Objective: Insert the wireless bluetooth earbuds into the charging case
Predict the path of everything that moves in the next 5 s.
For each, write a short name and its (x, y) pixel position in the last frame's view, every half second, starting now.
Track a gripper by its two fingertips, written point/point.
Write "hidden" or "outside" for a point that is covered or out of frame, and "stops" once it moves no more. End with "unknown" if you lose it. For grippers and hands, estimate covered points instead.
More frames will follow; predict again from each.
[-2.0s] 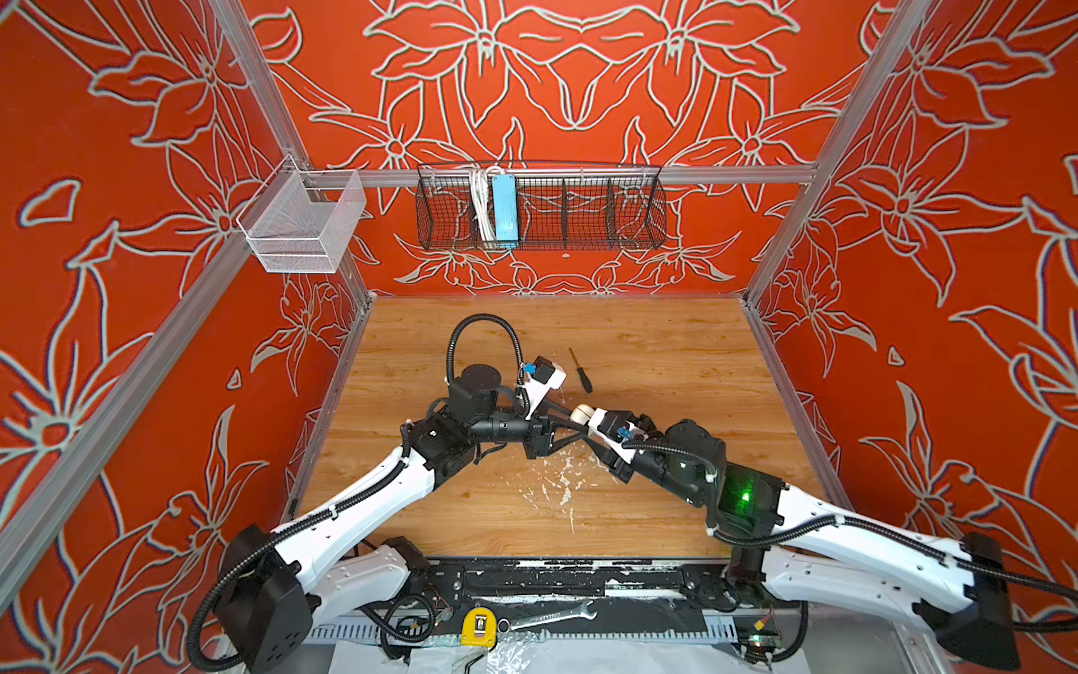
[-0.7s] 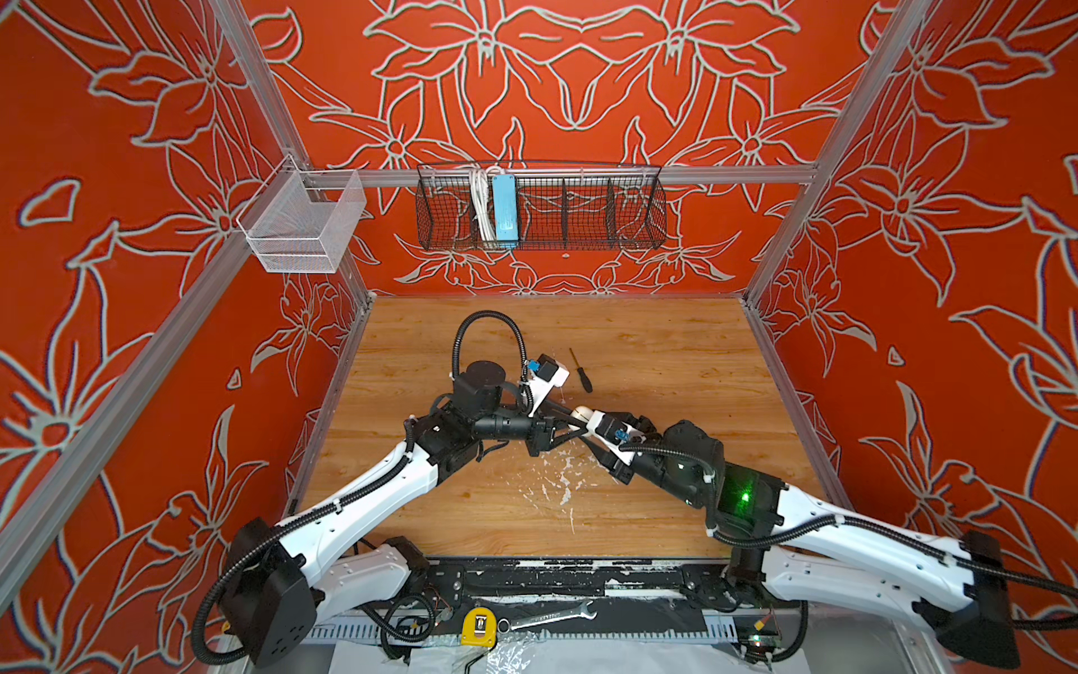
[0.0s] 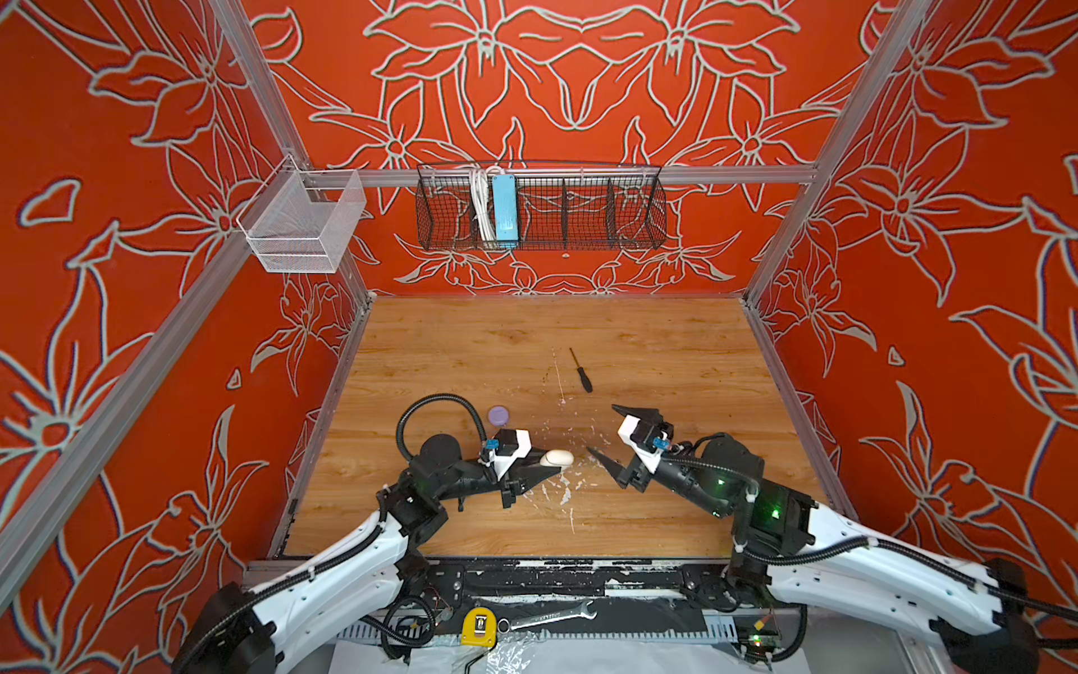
right gripper: (611, 406)/(586, 447) (588, 426)/(573, 473) (592, 422)/(576, 469) (590, 424)/(575, 471) (591, 423)/(574, 466) (605, 409)/(581, 448) (596, 422)/(579, 466) (587, 429)/(574, 472) (590, 425)/(575, 464) (595, 419)/(579, 454) (612, 405)/(588, 437)

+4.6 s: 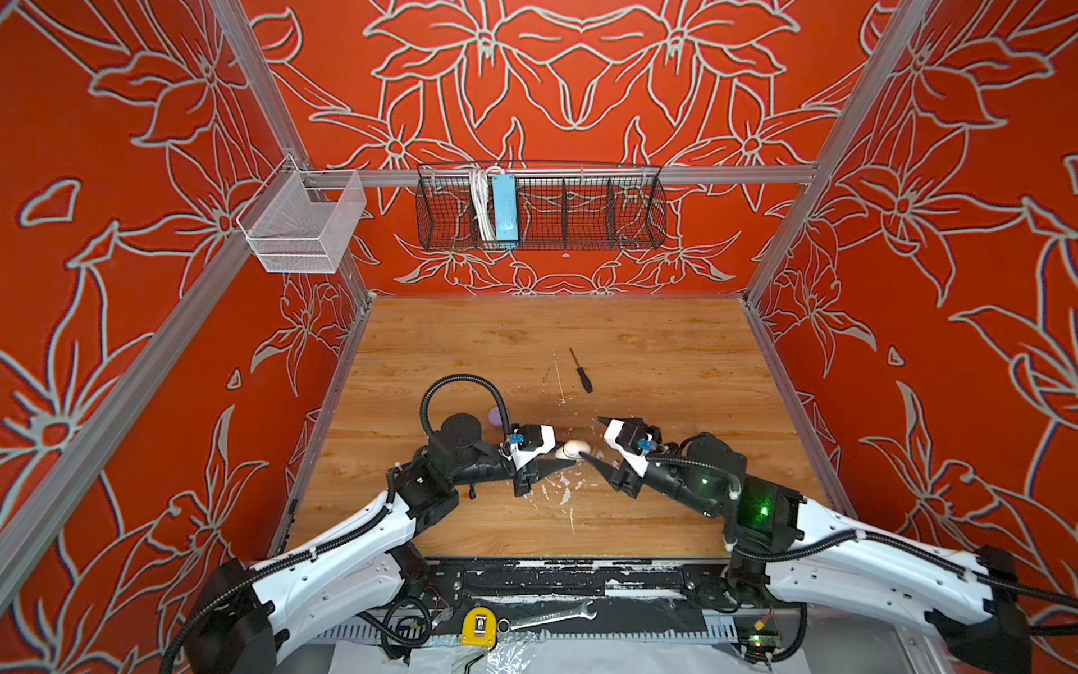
white charging case: (573, 450) (569, 444) (564, 439) (559, 435) (551, 433) (547, 435) stops
left gripper: (568, 445)/(578, 462) (563, 439)/(574, 456) (558, 434)/(570, 451) (552, 430)/(565, 447) (544, 430)/(558, 445) (541, 431)/(554, 447) stops
right gripper: (596, 418)/(579, 452) (616, 402)/(590, 433) (631, 395)/(603, 419) (636, 408)/(624, 418) (613, 430)/(605, 436) (590, 452)/(583, 458) (593, 455)/(586, 462) (594, 458)/(588, 466) stops

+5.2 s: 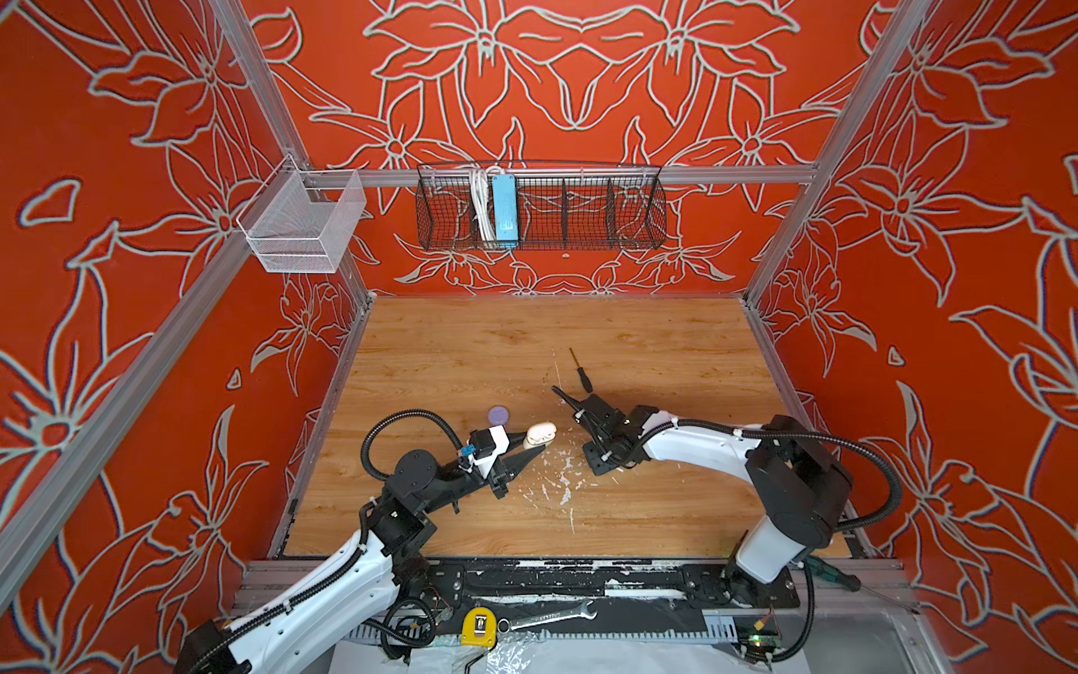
right gripper: (600, 460)/(593, 470) (596, 459)/(589, 469) (593, 458)/(588, 467) (593, 458)/(588, 467) (593, 458)/(588, 466) (598, 460)/(592, 466) (587, 449)/(582, 453) (556, 440)/(549, 444) (551, 429)/(541, 434) (575, 459)/(567, 464) (579, 492)/(574, 498)

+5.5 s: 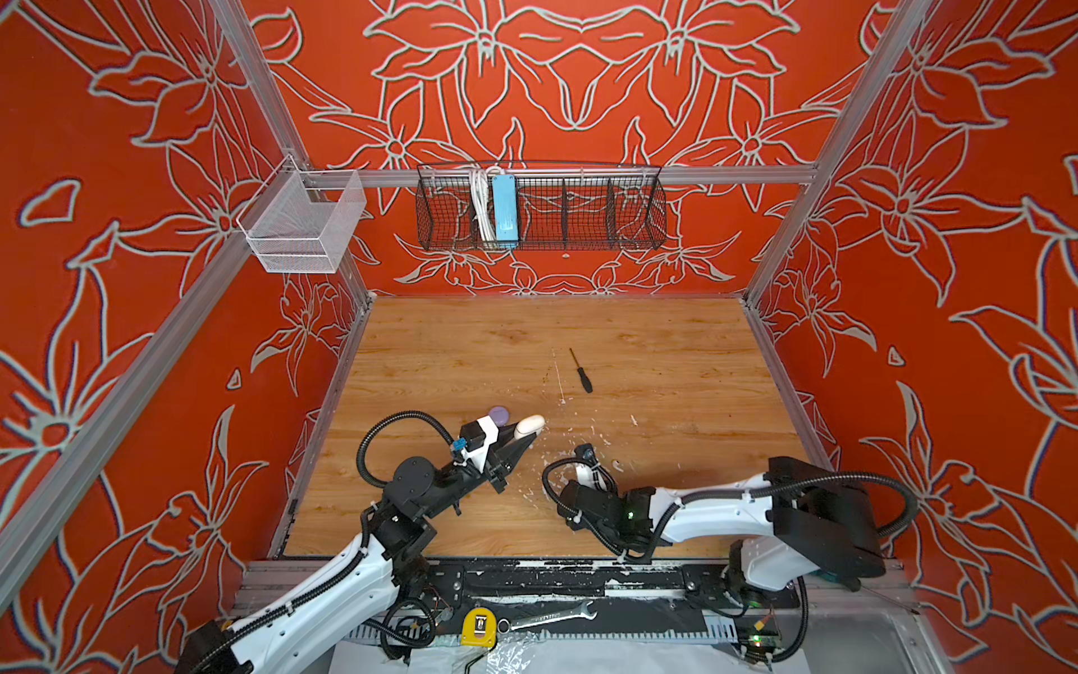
white charging case: (529, 426) (538, 439) (548, 452) (553, 460) (558, 467) (560, 464) (562, 466) (563, 467) (563, 465) (564, 462) (559, 439)
first white earbud: hidden hidden hidden hidden hidden hidden hidden hidden hidden (569, 468) (564, 444)
left gripper: (522, 421)/(537, 435) (532, 433)/(544, 448) (541, 445)/(552, 462) (547, 452)/(556, 470) (552, 458)/(561, 477) (555, 455)/(565, 474) (557, 457)/(567, 476) (558, 458)/(568, 477) (558, 459)/(568, 478) (559, 461)/(569, 480) (552, 437)/(565, 455)
right gripper: (568, 507)/(563, 514) (568, 478)/(555, 493) (568, 449)/(547, 473) (577, 436)/(555, 460) (588, 426)/(566, 448) (581, 445)/(565, 477) (584, 445)/(569, 478) (583, 444)/(568, 478) (584, 439)/(568, 471) (591, 430)/(573, 458) (600, 419)/(576, 446)

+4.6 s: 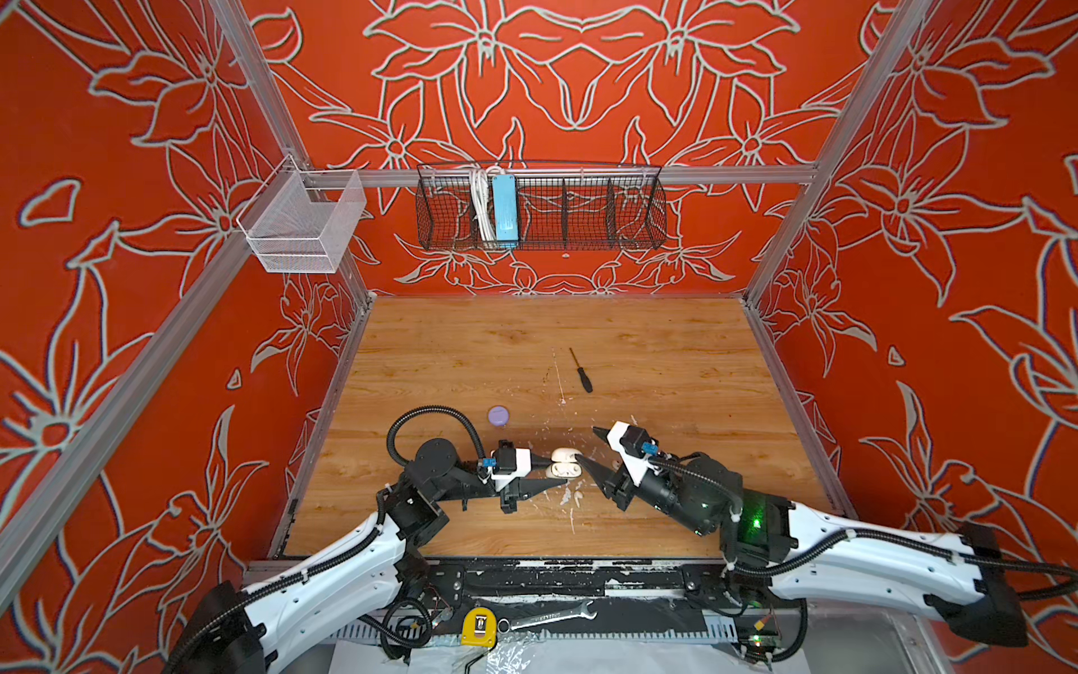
white charging case: (564, 462) (558, 433) (549, 430) (541, 453) (532, 447) (529, 445) (519, 439) (504, 434) (505, 435) (507, 436) (518, 443)
first white earbud: (569, 468) (563, 438) (554, 435) (546, 458) (536, 452) (532, 450) (523, 442) (509, 436) (510, 436) (512, 438) (524, 446)
left gripper: (559, 462)/(569, 480) (551, 431)/(564, 448) (542, 428)/(556, 443) (534, 453)/(549, 468) (526, 450)/(541, 462) (522, 448)/(537, 460) (513, 441)/(530, 451) (499, 435)/(516, 444) (500, 436)/(517, 445) (502, 438)/(519, 447) (513, 444)/(529, 455)
right gripper: (593, 428)/(574, 455) (601, 416)/(576, 443) (601, 438)/(596, 443) (588, 487)/(579, 494) (573, 490)/(564, 499) (568, 489)/(559, 495) (568, 489)/(559, 495) (568, 489)/(559, 495) (568, 492)/(562, 497) (571, 492)/(566, 497) (570, 474)/(564, 481)

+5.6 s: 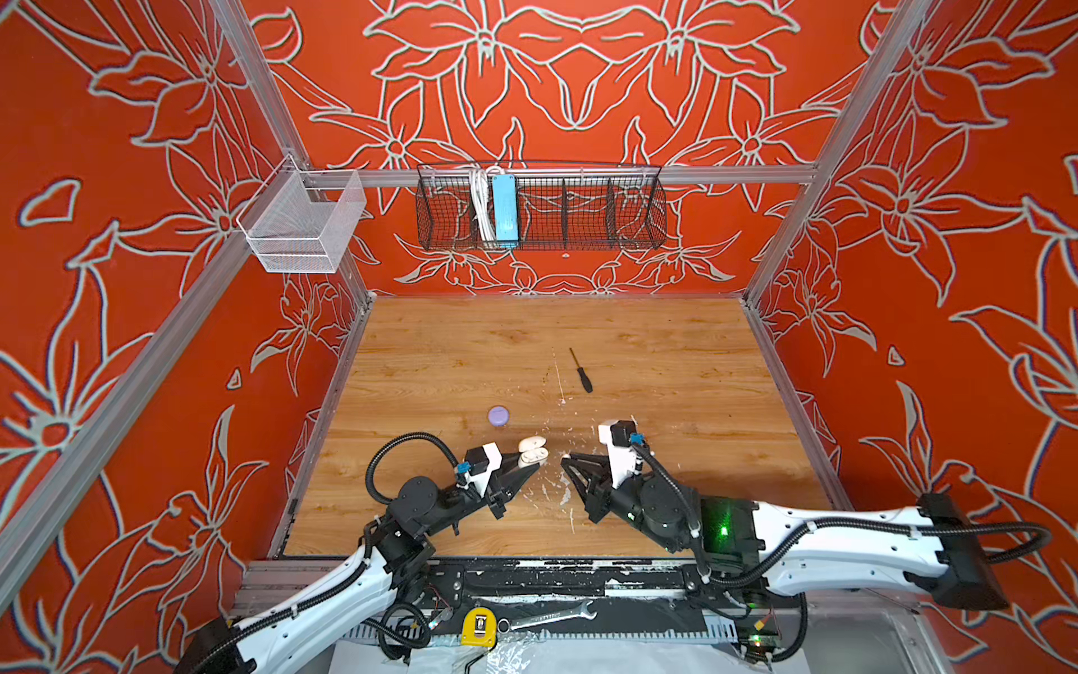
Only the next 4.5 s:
second white earbud: (566, 457) (540, 462) (524, 470) (523, 471) (518, 468) stops
left gripper: (526, 452)/(541, 465) (523, 461)/(537, 474) (512, 467)/(524, 482) stops
right gripper: (569, 453)/(563, 462) (545, 457)/(537, 466) (530, 466)/(521, 476) (531, 463)/(523, 473) (527, 460)/(517, 470) (523, 458)/(513, 468) (521, 457)/(511, 467) (522, 457)/(512, 467) (523, 461)/(508, 475) (532, 458)/(511, 477)

